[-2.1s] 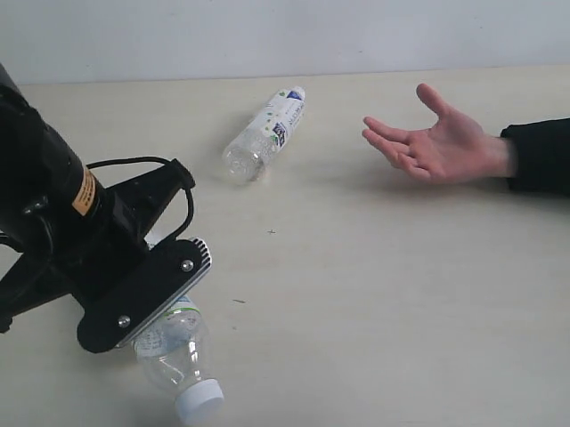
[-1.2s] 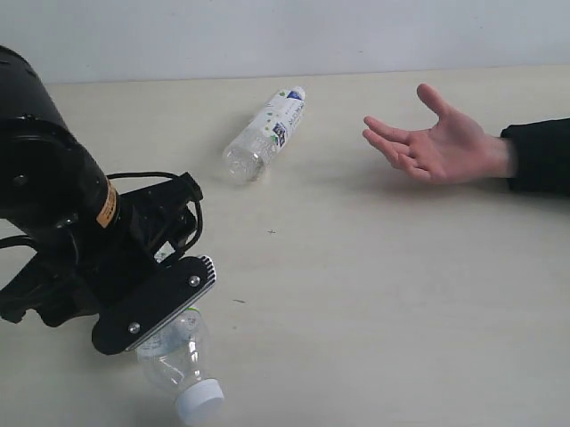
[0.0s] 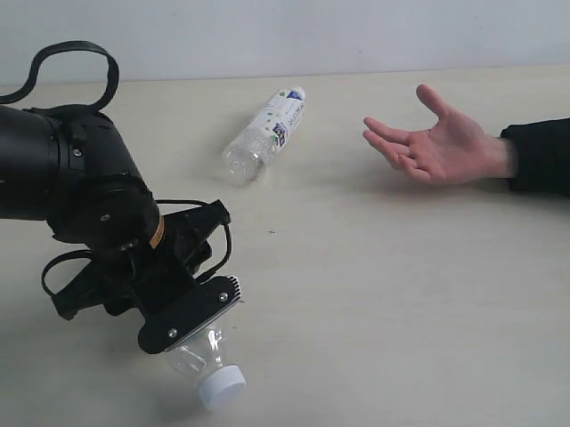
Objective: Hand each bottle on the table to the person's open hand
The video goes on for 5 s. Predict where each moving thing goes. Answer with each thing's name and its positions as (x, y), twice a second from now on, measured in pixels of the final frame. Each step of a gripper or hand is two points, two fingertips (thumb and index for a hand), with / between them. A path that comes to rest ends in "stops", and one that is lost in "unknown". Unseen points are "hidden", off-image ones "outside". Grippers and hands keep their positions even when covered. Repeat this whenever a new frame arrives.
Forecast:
bottle with green lime label: (184, 317) (218, 262) (275, 195) (359, 178) (443, 161) (463, 147) (468, 135) (477, 124) (504, 122) (494, 123) (449, 125)
person's hand: (420, 88)/(366, 120) (420, 88)/(366, 120) (420, 88)/(366, 121) outside outside outside outside (423, 92)/(369, 128) (425, 97)/(371, 134) (427, 103)/(371, 139) (435, 112)/(382, 150)
robot's left gripper: (193, 269)/(144, 298) (201, 217)/(172, 268) (233, 185)/(261, 244) (335, 163)/(404, 183) (419, 187)/(492, 194) (424, 193)/(498, 200) (442, 167)/(518, 168) (453, 161)/(527, 128) (507, 139)/outside (478, 159)/(529, 119) (430, 152)/(469, 115)

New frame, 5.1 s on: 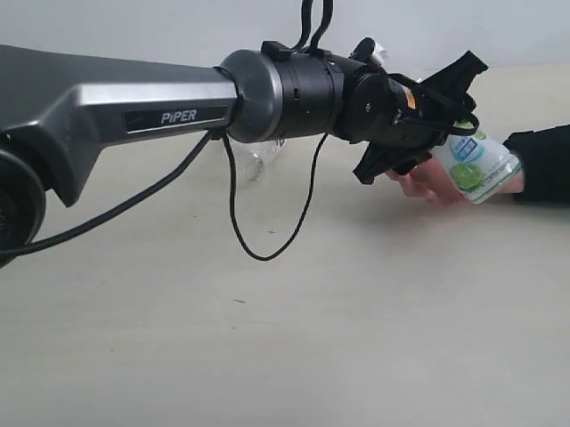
bottle with green lime label: (441, 125) (438, 136) (431, 138) (430, 139) (430, 141) (465, 104) (511, 52) hidden hidden hidden hidden
person's hand: (436, 114)/(385, 153) (454, 123)/(398, 165) (451, 118)/(393, 165) (451, 119)/(392, 166) (452, 121)/(387, 168) (478, 73)/(414, 111) (511, 7)/(454, 34) outside outside outside outside
robot's left gripper: (429, 153)/(468, 117) (425, 168)/(465, 134) (415, 172)/(455, 138) (415, 172)/(456, 138) (401, 193)/(463, 140) (411, 163)/(473, 104) (385, 83)/(389, 82) (292, 132)/(296, 134) (188, 164)/(192, 166) (179, 226)/(183, 228) (171, 179)/(175, 183)

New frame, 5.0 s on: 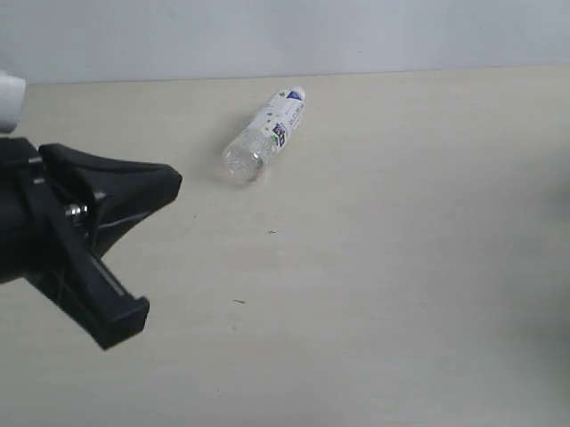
bottle with white and blue label: (265, 135) (265, 135) (265, 135) (265, 135) (265, 135) (265, 136) (266, 136) (266, 137) (309, 138) (352, 138) (398, 138)
person's hand: outside outside (477, 5)/(420, 11) (422, 76)/(377, 103) (412, 91)/(368, 122) stops
robot's left gripper: (171, 179)/(175, 183) (179, 143)/(183, 146) (177, 90)/(180, 93) (205, 109)/(205, 109) (265, 97)/(268, 98) (266, 100)/(313, 122) (252, 106)/(300, 130) (253, 119)/(291, 138) (234, 84)/(275, 103) (245, 85)/(304, 90) (379, 142)/(454, 129)

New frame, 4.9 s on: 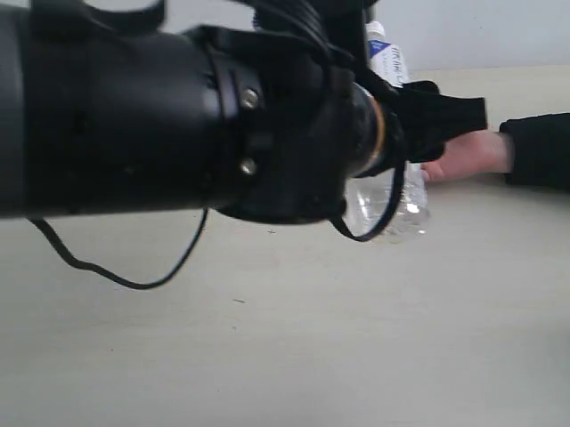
bottle with white and blue label: (386, 139) (449, 134) (463, 136) (452, 137) (450, 139) (448, 141) (447, 142) (475, 120) hidden hidden hidden
person's hand: (411, 94)/(369, 125) outside (419, 100)/(372, 133) (420, 100)/(372, 134) (425, 102)/(373, 136) (433, 104)/(374, 139) (445, 105)/(374, 142) (471, 61)/(414, 98) outside outside outside
robot's left gripper: (344, 135)/(419, 127) (452, 128)/(520, 108) (428, 135)/(483, 114) (418, 144)/(469, 125) (413, 142)/(463, 124) (411, 144)/(473, 123) (420, 96)/(488, 69) outside outside outside outside

